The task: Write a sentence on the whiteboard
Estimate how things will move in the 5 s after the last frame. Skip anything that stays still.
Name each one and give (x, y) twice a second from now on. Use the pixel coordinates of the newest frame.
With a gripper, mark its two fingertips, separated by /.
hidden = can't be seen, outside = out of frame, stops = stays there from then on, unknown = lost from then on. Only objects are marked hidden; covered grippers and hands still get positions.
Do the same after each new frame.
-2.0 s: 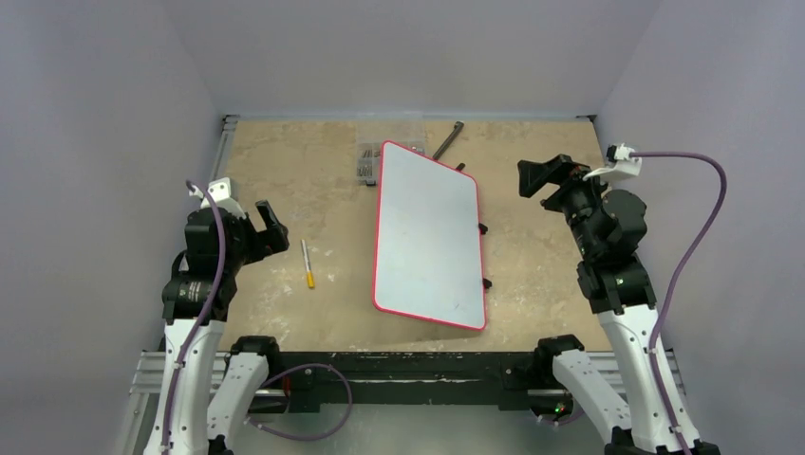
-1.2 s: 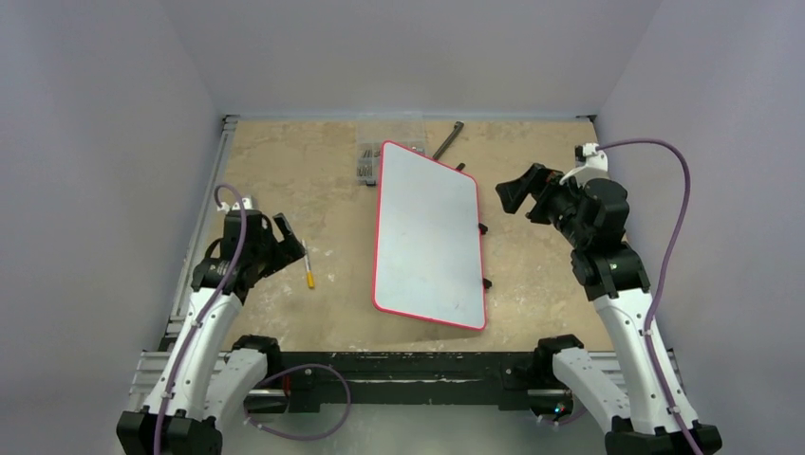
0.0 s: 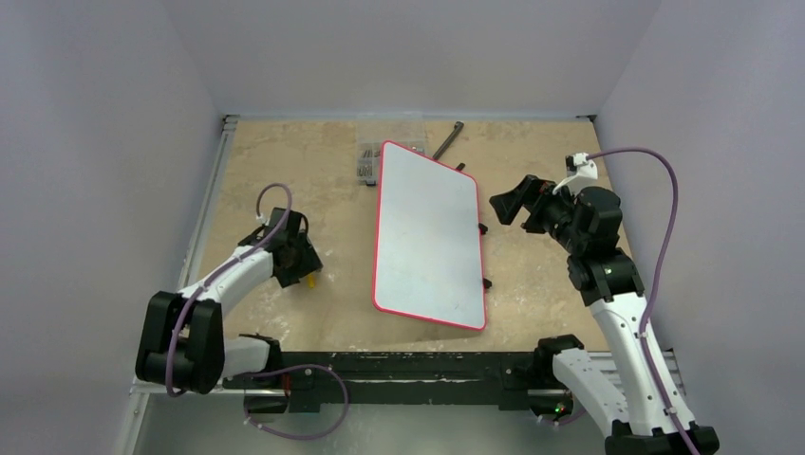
white marker pen: hidden hidden hidden (342, 231) (361, 218) (381, 204) (409, 217) (418, 233) (420, 238) stops
yellow marker cap: (311, 280) (321, 276) (337, 271) (343, 260) (354, 248) (366, 236) (385, 245) (390, 255) stops
robot's left gripper: (301, 279)/(318, 269) (319, 272)/(329, 267) (336, 269)/(337, 268) (343, 258)/(344, 258) (333, 238)/(334, 238) (362, 231)/(363, 232) (387, 242)/(388, 243) (397, 253)/(397, 255) stops
robot's right gripper: (492, 197)/(522, 202) (492, 198)/(523, 202) (492, 201)/(522, 204) (488, 204)/(518, 206) (468, 199)/(486, 196) (419, 213)/(427, 197) (394, 223)/(400, 207) (400, 239)/(404, 228) (404, 250)/(407, 239) (401, 253)/(404, 245) (401, 253)/(404, 246)

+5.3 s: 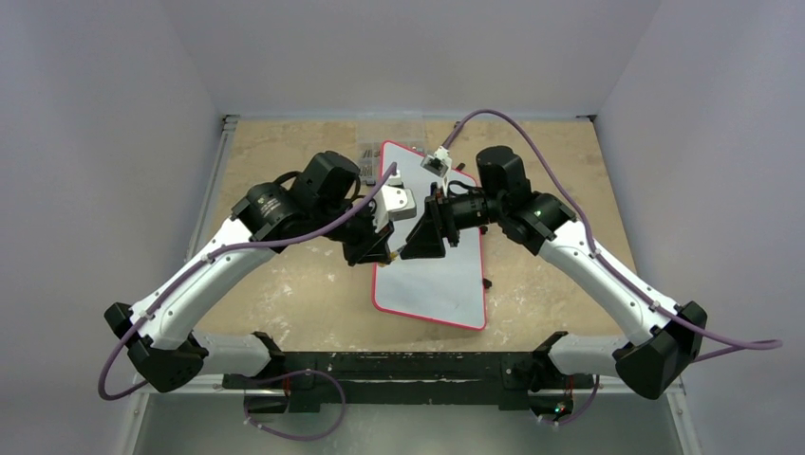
white marker pen: (420, 240) (418, 239) (420, 240) (420, 241) (420, 241) (419, 242) (419, 244) (446, 233) (479, 217) hidden hidden
yellow marker cap: (390, 259) (387, 259) (389, 258) (390, 258) (390, 258) (389, 259) (387, 260) (415, 237) (452, 209) hidden hidden
robot's left gripper: (391, 258)/(392, 259) (389, 258)/(389, 260) (391, 258)/(391, 260) (391, 258)/(391, 259) (391, 258)/(392, 259) (390, 259)/(390, 260) (387, 256)/(388, 259) (364, 225)/(382, 256) (341, 249)/(366, 259) (349, 234)/(374, 236) (364, 207)/(383, 208)
robot's right gripper: (401, 256)/(406, 244) (403, 252)/(406, 244) (403, 252)/(405, 246) (402, 250)/(404, 246) (400, 249)/(401, 247) (399, 253)/(400, 250) (398, 252)/(399, 251) (417, 243)/(418, 242) (471, 208)/(472, 208) (502, 239)/(503, 239) (490, 256)/(491, 256)

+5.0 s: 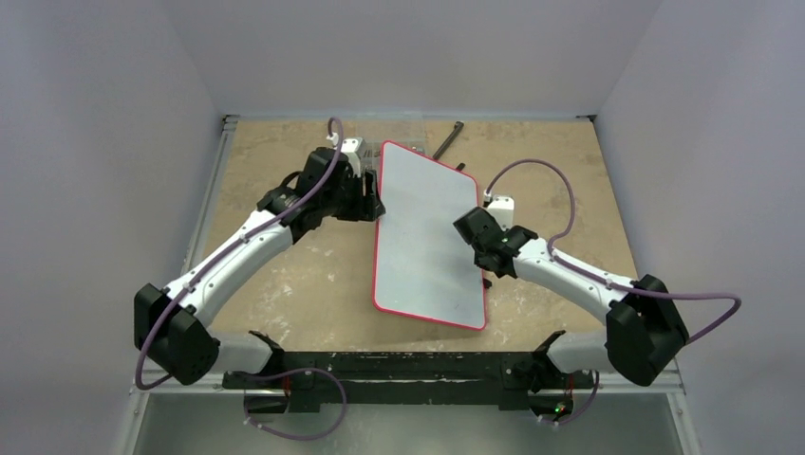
white marker pen: hidden hidden hidden hidden (467, 257) (462, 248) (453, 236) (445, 235) (438, 239) (433, 246) (431, 244)
yellow marker cap: hidden hidden hidden hidden (446, 262) (437, 250) (424, 234) (408, 236) (398, 246) (395, 255) (394, 253)
red-framed whiteboard: (428, 239) (411, 232) (399, 227) (390, 224) stops
robot's left gripper: (363, 208)/(383, 209) (382, 186)/(396, 187) (387, 163)/(399, 165) (390, 169)/(408, 173) (378, 160)/(403, 166) (344, 138)/(373, 151) (345, 191)/(365, 209) (378, 230)/(381, 249) (383, 236)/(383, 254) (393, 247)/(392, 259) (395, 260)/(395, 261)
robot's right gripper: (491, 256)/(492, 256) (473, 259)/(474, 259) (447, 258)/(448, 258) (441, 261)/(442, 261) (455, 260)/(456, 260) (449, 249)/(450, 249) (440, 233)/(441, 233) (428, 234)/(429, 233) (418, 247)/(418, 246) (412, 253)/(412, 252) (412, 250)/(412, 249)

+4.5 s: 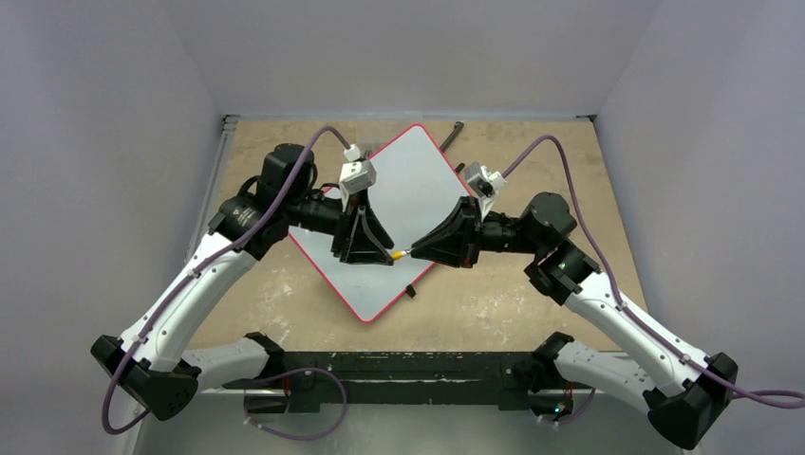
white marker pen: (433, 246) (431, 244) (433, 244) (439, 241) (454, 228) (468, 214) (481, 200) (517, 190) (534, 190) stops
yellow marker cap: (395, 255) (394, 253) (397, 250) (402, 244) (391, 241) (396, 247) (419, 266) (457, 276) hidden (481, 297) (477, 309)
robot's left gripper: (393, 247)/(392, 259) (395, 260)/(395, 261) (395, 256)/(395, 258) (401, 246)/(401, 248) (401, 244)/(401, 245) (386, 246)/(387, 248) (416, 270)/(416, 271) (458, 284)/(459, 285) (478, 279)/(479, 280) (477, 271)/(486, 280) (468, 256)/(492, 281)
robot's right gripper: (412, 253)/(412, 252) (412, 250)/(412, 249) (415, 247)/(415, 246) (426, 239)/(426, 239) (439, 237)/(439, 236) (460, 219)/(460, 218) (471, 199)/(472, 198) (512, 182)/(513, 182) (528, 183)/(529, 183) stops

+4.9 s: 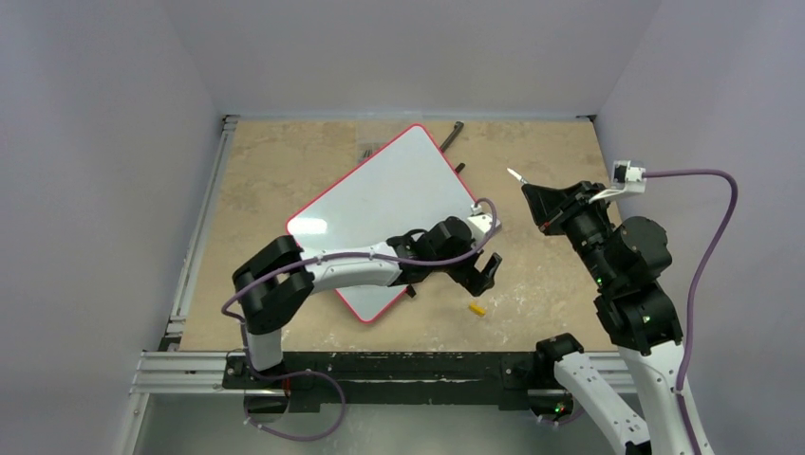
white marker pen: (533, 191) (533, 191) (524, 194) (515, 197) (506, 201) (500, 204) (497, 205) (495, 207) (493, 207) (490, 211) (482, 218)
robot's left gripper: (469, 259)/(493, 283) (415, 237)/(444, 265) (299, 199)/(341, 219) (283, 180)/(322, 184) (311, 154)/(336, 154) (324, 172)/(342, 170) (339, 185)/(345, 184) (346, 190)/(348, 190) (349, 194)/(351, 193) (360, 198)/(360, 198) (365, 200)/(365, 200)
robot's right gripper: (526, 184)/(527, 184) (525, 184)/(526, 184) (520, 187)/(521, 187) (508, 193)/(509, 193) (498, 199)/(499, 199) (488, 200)/(488, 200) (483, 202)/(484, 202) (484, 205)/(485, 205) (483, 204)/(484, 204) (483, 204)/(484, 204) (474, 215)/(475, 215)

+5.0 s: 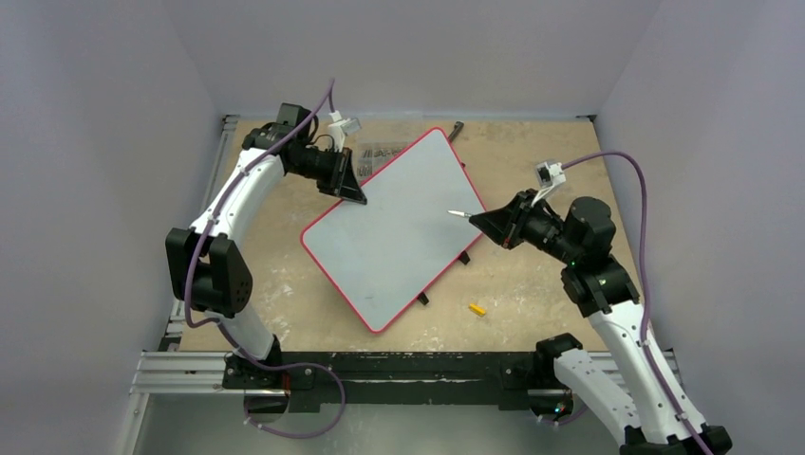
white marker pen: (481, 219) (431, 239) (394, 239) (372, 231) (358, 233) (355, 228) (361, 240) (365, 250) (366, 247) (368, 233) (365, 233)
robot's right gripper: (472, 217)/(473, 217) (430, 238)/(430, 237) (382, 244)/(382, 243) (368, 231)/(369, 230) (352, 233)/(353, 233) (350, 228)/(350, 227) (353, 236)/(354, 235) (361, 252)/(361, 251) (362, 247)/(362, 246) (362, 233)/(362, 232) (359, 232)/(360, 231)

